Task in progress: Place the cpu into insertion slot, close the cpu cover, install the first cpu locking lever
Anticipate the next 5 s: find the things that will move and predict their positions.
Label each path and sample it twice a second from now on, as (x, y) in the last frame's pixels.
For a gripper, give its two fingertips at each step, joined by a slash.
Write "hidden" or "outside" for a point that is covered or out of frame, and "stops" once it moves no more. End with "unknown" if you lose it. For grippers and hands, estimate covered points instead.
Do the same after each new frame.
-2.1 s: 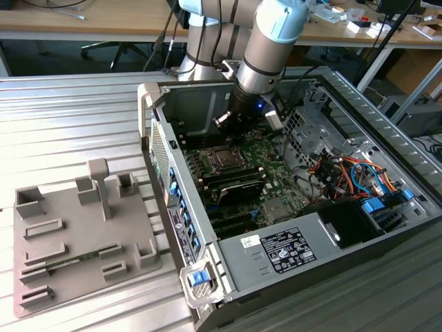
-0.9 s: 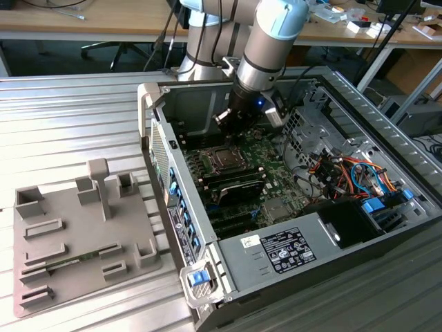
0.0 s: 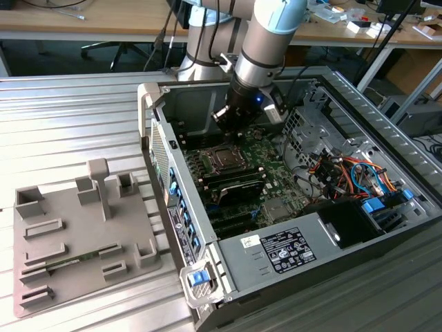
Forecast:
gripper: (230, 137)/(230, 137) (225, 138)/(225, 138) (219, 139)/(219, 139) (214, 140)/(214, 140) (214, 140)/(214, 140) (213, 139)/(213, 139) (213, 139)/(213, 139) (217, 138)/(216, 138) (220, 138)/(220, 138) (224, 137)/(224, 137) (227, 137)/(227, 137)

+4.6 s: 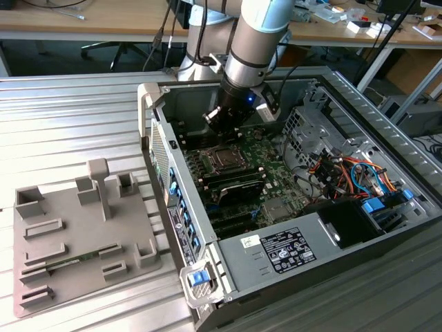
gripper: (224, 137)/(224, 137) (227, 137)/(227, 137) (229, 137)/(229, 137) (231, 138)/(231, 138) (231, 140)/(231, 140) (231, 141)/(231, 141) stops

